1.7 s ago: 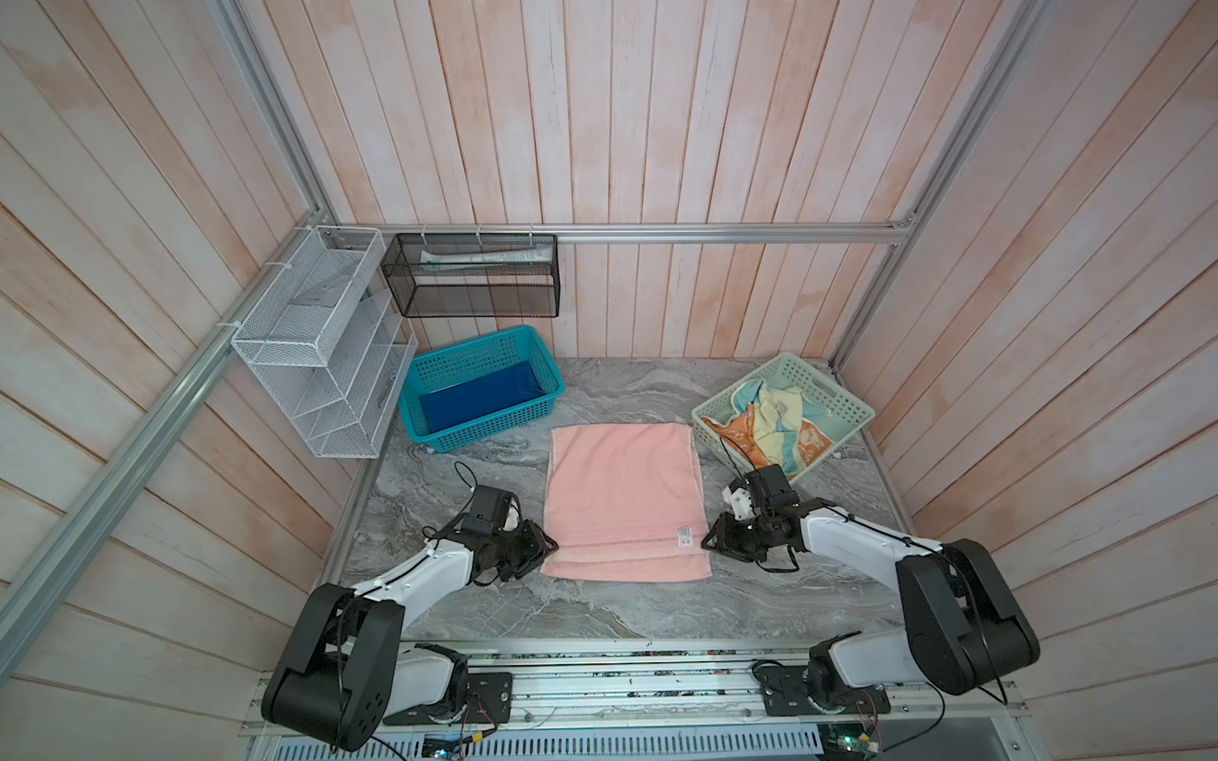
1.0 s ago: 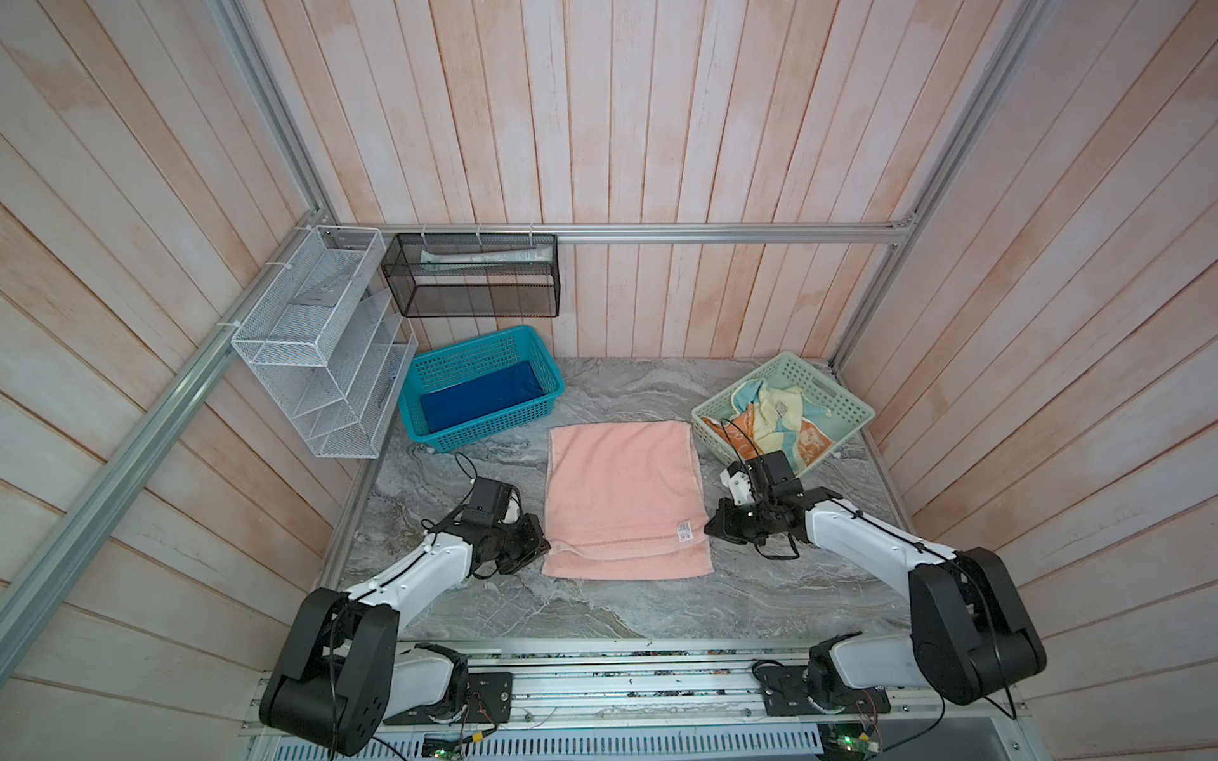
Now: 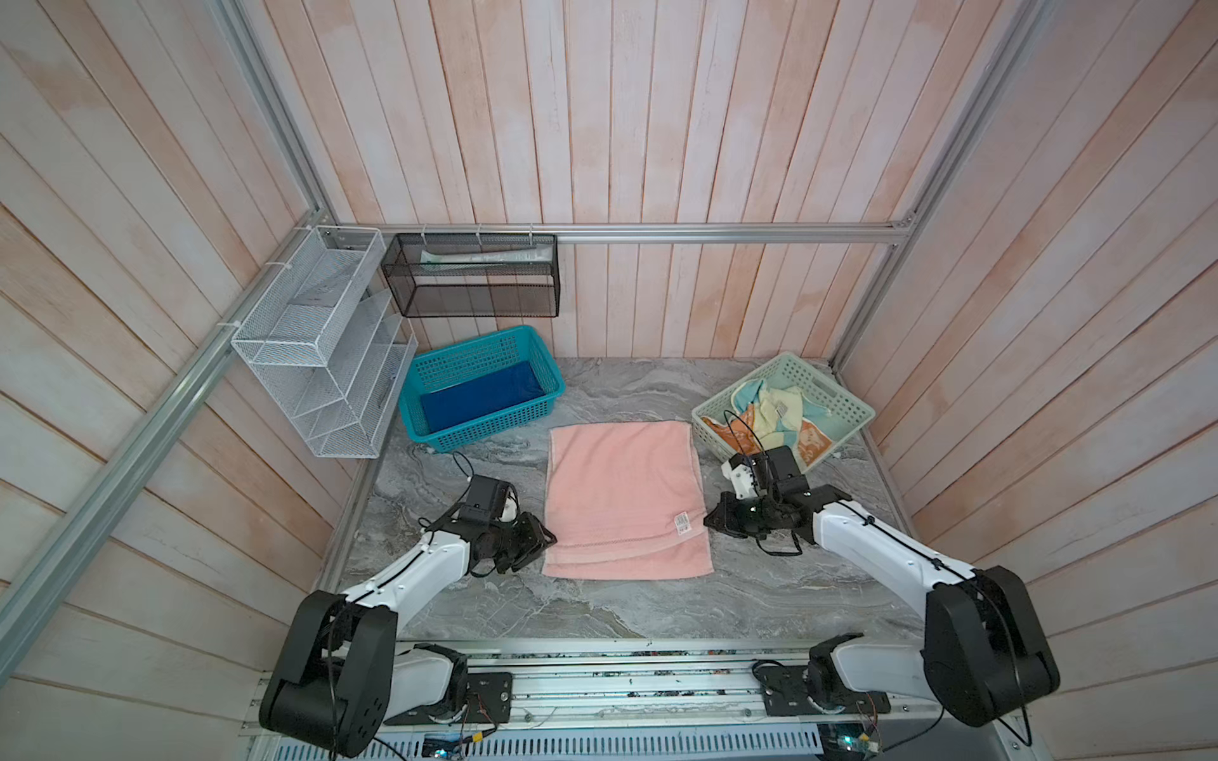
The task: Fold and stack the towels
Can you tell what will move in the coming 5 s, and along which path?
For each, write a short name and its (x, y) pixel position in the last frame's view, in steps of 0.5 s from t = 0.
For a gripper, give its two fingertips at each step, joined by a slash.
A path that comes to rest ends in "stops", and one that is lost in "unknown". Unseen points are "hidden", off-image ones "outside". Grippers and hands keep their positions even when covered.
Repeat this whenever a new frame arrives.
pink towel: (624, 502) (624, 502) (624, 502) (624, 501) (625, 511) (626, 518) (626, 519) (626, 519) (626, 519) (626, 517) (626, 529)
robot's left gripper: (541, 552)/(555, 541) (547, 558)/(561, 544) (553, 555)/(562, 545) (557, 540)/(557, 540) (547, 524)/(547, 523) (536, 561)/(548, 550) (531, 571)/(548, 556) (540, 569)/(552, 558) (546, 566)/(548, 565) (546, 534)/(546, 534) (549, 573)/(549, 573)
robot's right gripper: (705, 521)/(706, 521) (705, 520)/(705, 521) (704, 522)/(704, 522) (705, 521)/(705, 521) (703, 521)/(704, 522) (700, 552)/(712, 556) (704, 559)/(718, 565) (700, 566)/(710, 570) (702, 568)/(702, 568) (700, 521)/(701, 521) (713, 567)/(713, 567)

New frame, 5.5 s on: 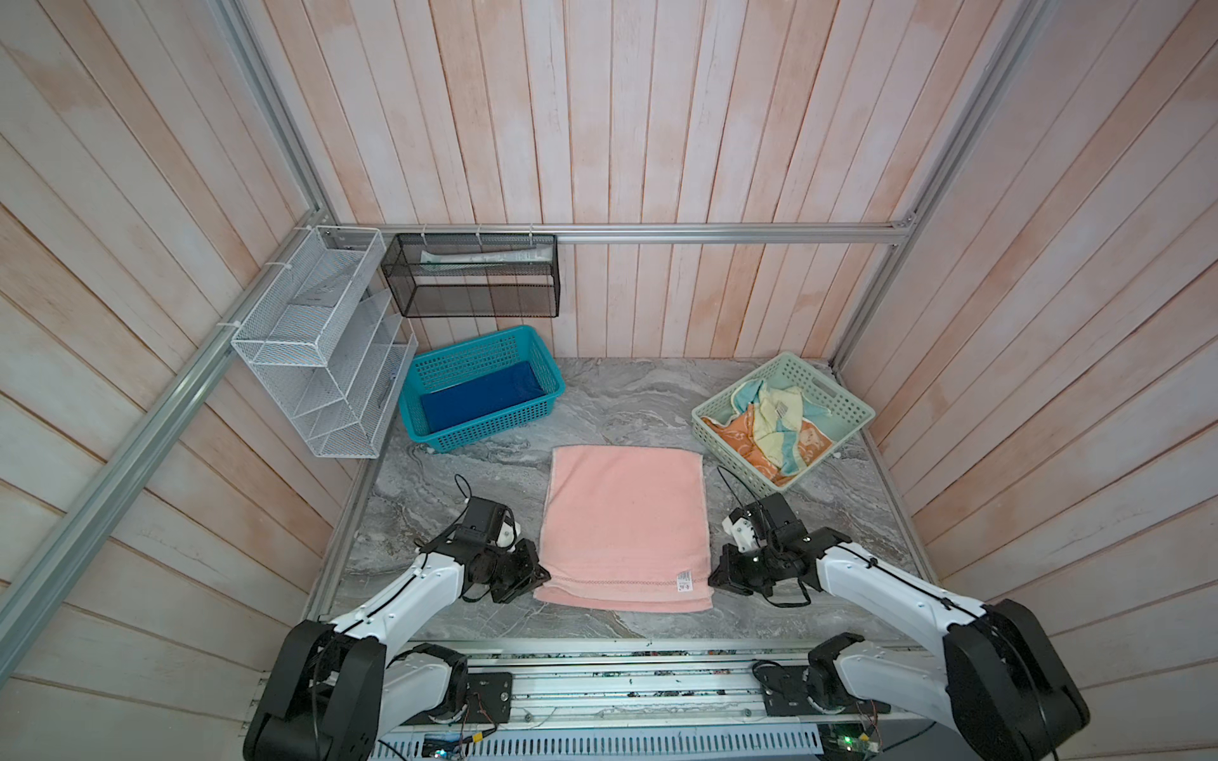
pink towel: (626, 531) (625, 522) (625, 513) (624, 510) (623, 513) (618, 528) (617, 533) (617, 532) (615, 529) (615, 511) (616, 498)
robot's left gripper: (548, 578)/(548, 578) (548, 557)/(548, 557) (541, 540)/(543, 538) (530, 548)/(544, 538) (556, 553)/(570, 546) (528, 535)/(546, 523) (535, 481)/(550, 470) (544, 455)/(545, 455) (535, 452)/(535, 452) (536, 447)/(536, 447) (537, 430)/(537, 430)
robot's right gripper: (709, 579)/(710, 579) (700, 539)/(701, 540) (714, 535)/(715, 535) (704, 550)/(717, 554) (684, 563)/(692, 564) (679, 509)/(691, 509) (669, 466)/(686, 464) (678, 460)/(695, 459) (666, 454)/(681, 453) (664, 440)/(665, 440) (674, 419)/(675, 419)

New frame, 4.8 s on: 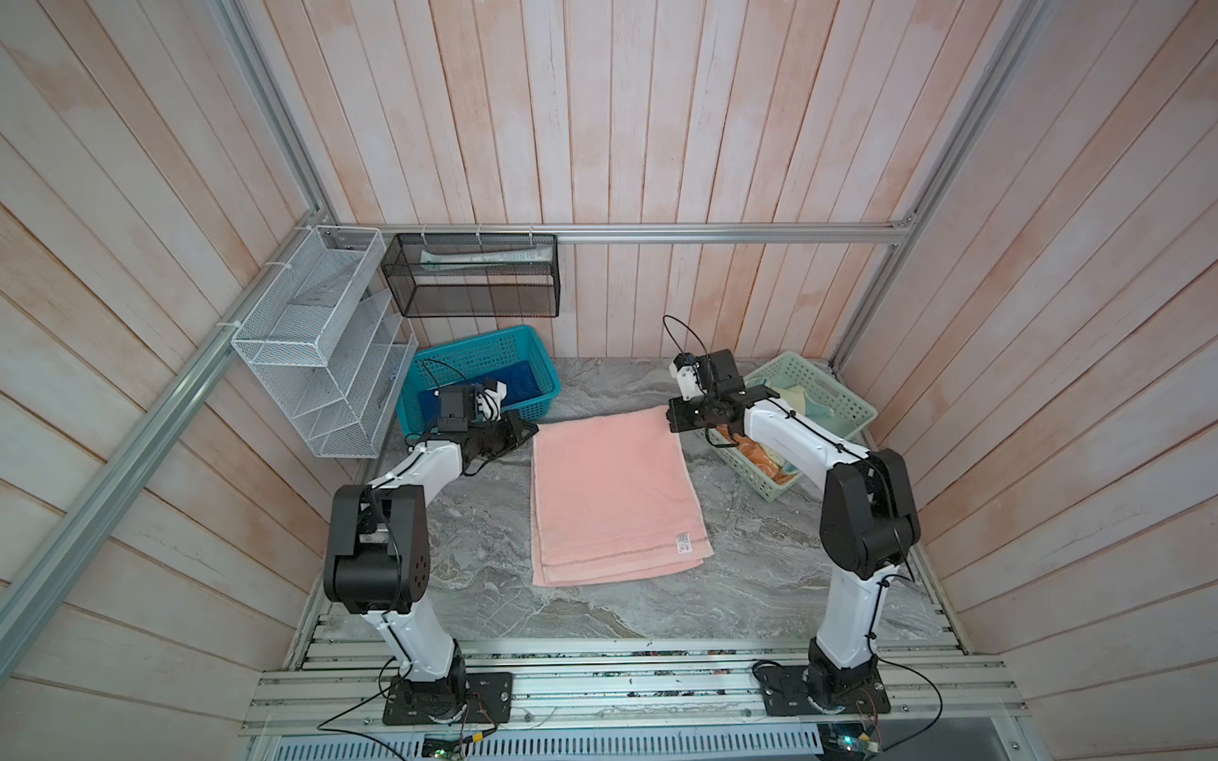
pink towel: (615, 498) (617, 507) (619, 520) (619, 522) (619, 523) (619, 524) (619, 528) (619, 529) (619, 529) (622, 535) (626, 537)
teal plastic basket: (478, 386) (478, 386) (478, 386) (478, 386) (478, 386) (478, 386) (478, 386) (478, 386) (478, 386) (493, 403) (502, 419)
dark blue towel: (478, 396) (478, 396) (478, 396) (478, 396) (478, 396) (478, 396) (478, 396) (478, 396) (478, 396) (499, 415) (512, 434)
robot's left gripper: (537, 429)/(537, 429) (542, 465)/(542, 465) (534, 517)/(541, 512) (524, 546)/(538, 533) (536, 530)/(547, 520) (542, 520)/(542, 520) (535, 554)/(541, 548) (524, 495)/(537, 485) (522, 376)/(534, 370) (537, 426)/(549, 421) (527, 451)/(548, 445)
robot's right gripper: (667, 415)/(667, 415) (683, 462)/(684, 462) (691, 503)/(701, 500) (690, 522)/(706, 522) (690, 511)/(693, 511) (693, 500)/(694, 500) (705, 540)/(715, 540) (692, 510)/(709, 510) (651, 530)/(668, 528) (659, 543)/(675, 540) (664, 543)/(680, 541)

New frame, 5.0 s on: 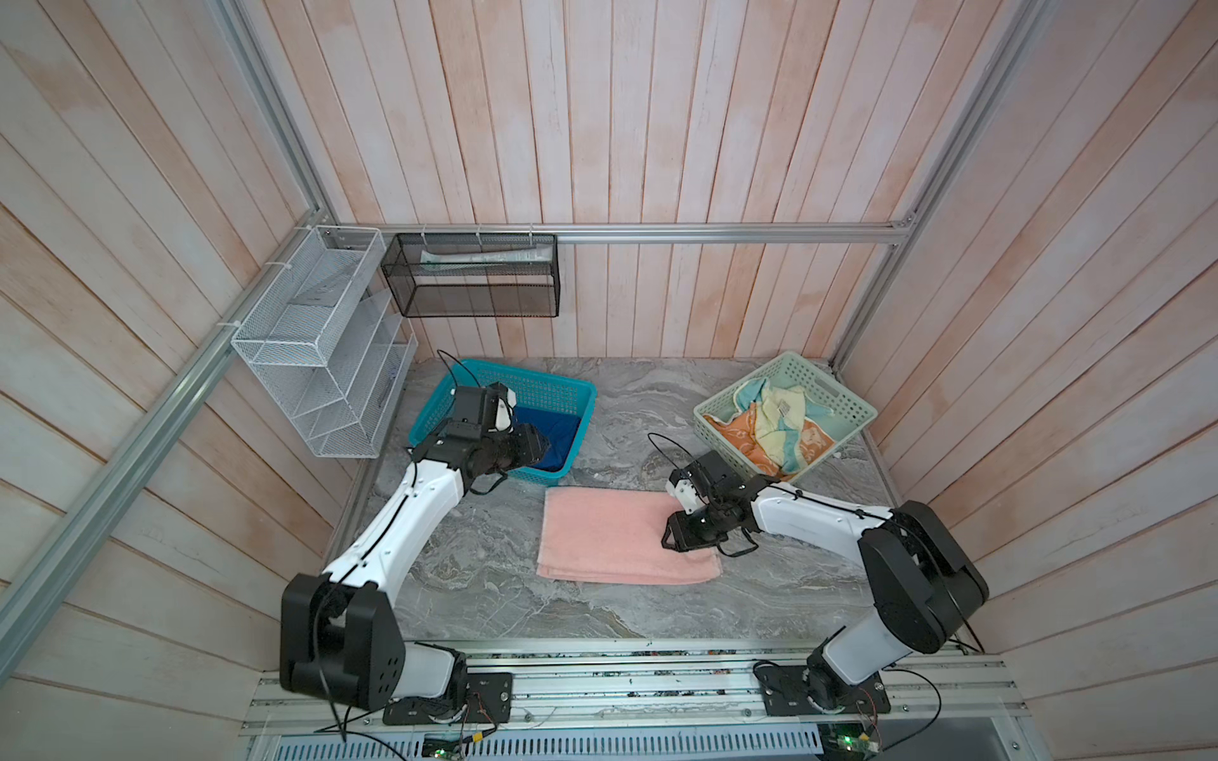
pink towel: (626, 537) (626, 537) (628, 537) (653, 537) (651, 479) (567, 408) (542, 409) (531, 416) (520, 420) stops
robot's left gripper: (527, 451)/(548, 445) (535, 533)/(555, 524) (560, 537)/(578, 527) (594, 533)/(594, 533) (627, 448)/(628, 448) (527, 350)/(528, 350) (498, 407)/(498, 407) (484, 397)/(485, 397) (449, 381)/(473, 389) (473, 355)/(496, 362) (627, 430)/(642, 442)
robot's right gripper: (664, 543)/(680, 541) (664, 545)/(680, 542) (666, 546)/(682, 543) (674, 535)/(691, 531) (700, 510)/(719, 508) (697, 474)/(715, 474) (632, 459)/(646, 460) (572, 460)/(584, 463) (582, 447)/(595, 450) (717, 394)/(735, 397) (753, 428)/(770, 432)

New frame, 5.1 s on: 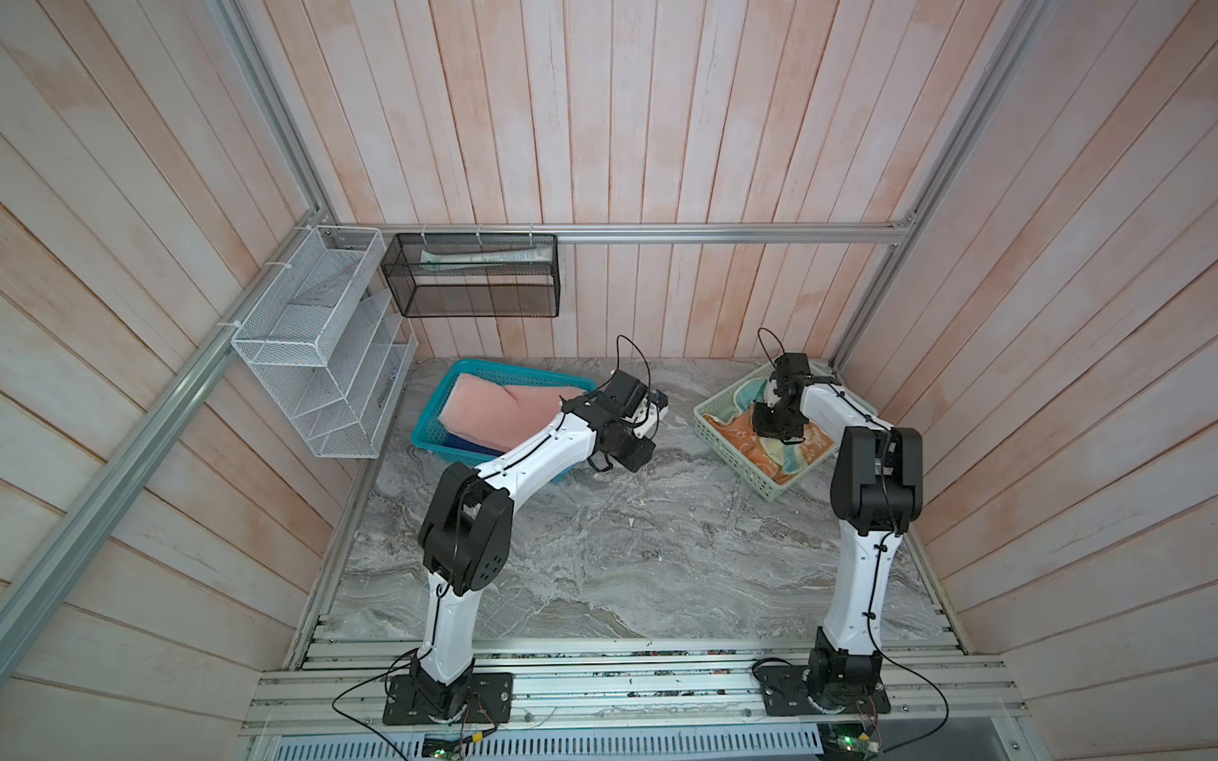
teal and yellow towel: (782, 420) (776, 404) (752, 386) (694, 385) (671, 454) (653, 510) (655, 511) (663, 514) (666, 517) (655, 481) (626, 481)
robot's left gripper: (633, 448)/(648, 459) (605, 499)/(620, 509) (561, 509)/(577, 515) (558, 442)/(574, 446) (552, 464)/(569, 467) (575, 482)/(593, 480) (669, 459)/(688, 465) (665, 470)/(685, 480) (684, 484)/(684, 484) (686, 419)/(686, 419) (682, 430)/(682, 430)
robot's right gripper: (760, 427)/(769, 429) (791, 380)/(792, 380) (767, 357)/(768, 357) (716, 342)/(717, 342) (681, 510)/(699, 501) (685, 497)/(705, 494) (712, 541)/(734, 544) (707, 559)/(728, 563) (713, 550)/(714, 550) (731, 502)/(731, 502) (713, 476)/(727, 474)

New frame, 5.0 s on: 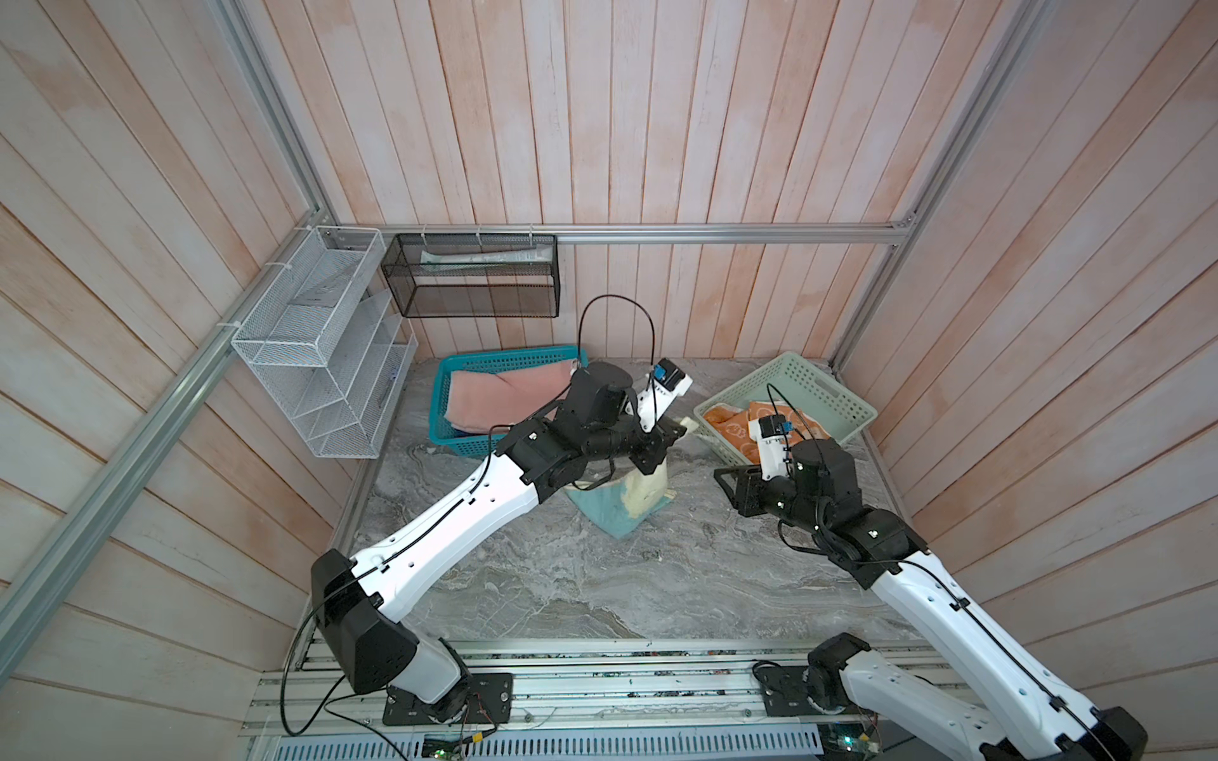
teal and yellow towel: (626, 481) (620, 500) (614, 519) (613, 522) (624, 480) (665, 449) (662, 465) (640, 478) (628, 490) (631, 505) (634, 517)
robot's left gripper: (682, 430)/(682, 430) (560, 546)/(560, 546) (568, 523)/(568, 523) (569, 517)/(569, 517) (579, 433)/(579, 433) (614, 375)/(614, 375) (593, 356)/(593, 356) (585, 396)/(585, 396) (585, 478)/(585, 478) (589, 528)/(589, 528) (596, 521)/(596, 521)
robot's right gripper: (713, 476)/(727, 474) (671, 501)/(686, 501) (645, 568)/(663, 551) (636, 581)/(648, 568) (666, 495)/(667, 495) (771, 373)/(773, 372) (725, 362)/(726, 362) (677, 396)/(678, 395) (679, 486)/(680, 486) (682, 530)/(683, 530) (691, 517)/(692, 517)

